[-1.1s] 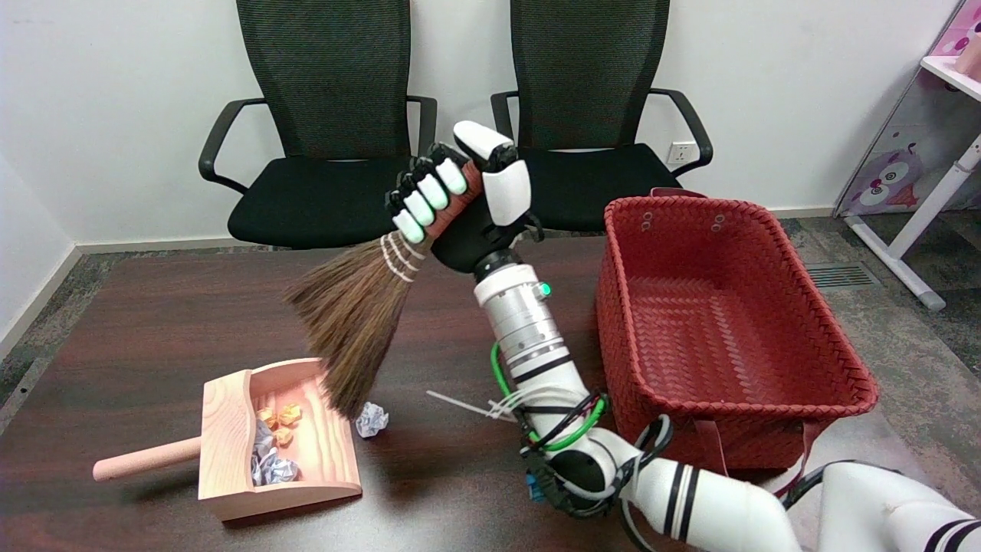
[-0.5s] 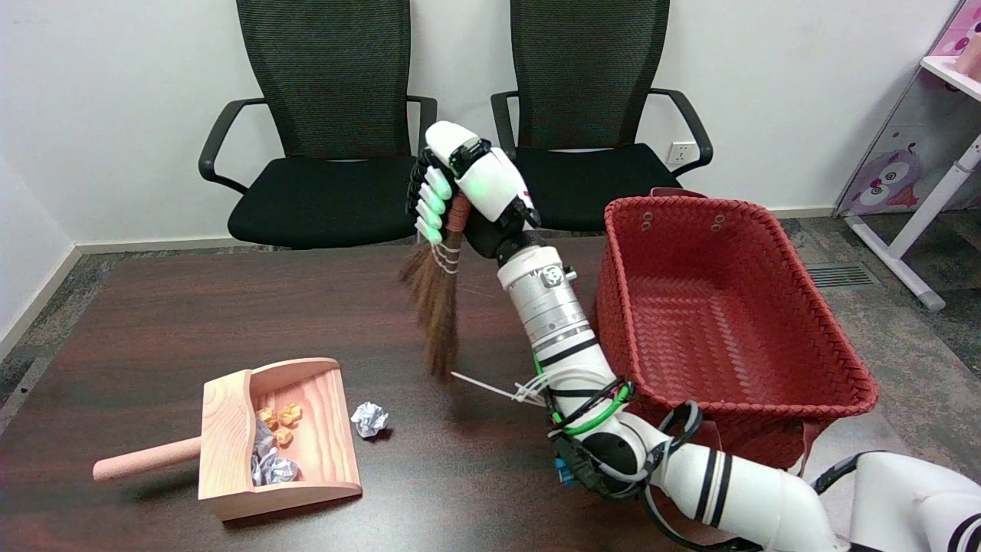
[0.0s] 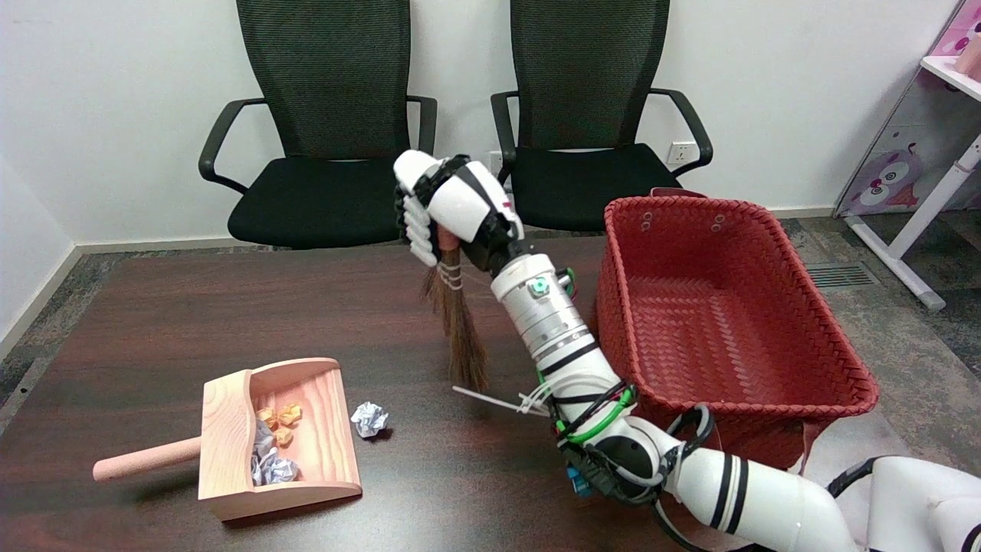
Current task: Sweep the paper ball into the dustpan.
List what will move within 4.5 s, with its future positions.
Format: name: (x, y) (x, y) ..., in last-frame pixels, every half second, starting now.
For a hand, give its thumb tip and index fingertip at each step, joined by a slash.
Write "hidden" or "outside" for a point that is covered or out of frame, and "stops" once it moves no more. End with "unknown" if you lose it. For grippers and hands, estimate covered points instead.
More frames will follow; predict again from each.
brown straw hand broom: (455, 299) (431, 345) (409, 380) (388, 396) (348, 396) (326, 383) (333, 365) (386, 311) (461, 277) (518, 261)
crumpled grey-white paper ball: (369, 419) (369, 419) (369, 419) (369, 419) hidden (308, 462) stops
white and black robot hand: (402, 163)/(426, 222) (346, 217)/(376, 275) (302, 263)/(339, 318) (277, 288)/(316, 336) (290, 255)/(317, 308) (314, 222)/(336, 279) (340, 196)/(359, 256) (391, 155)/(409, 216) (447, 131)/(467, 192) (497, 119)/(516, 180)

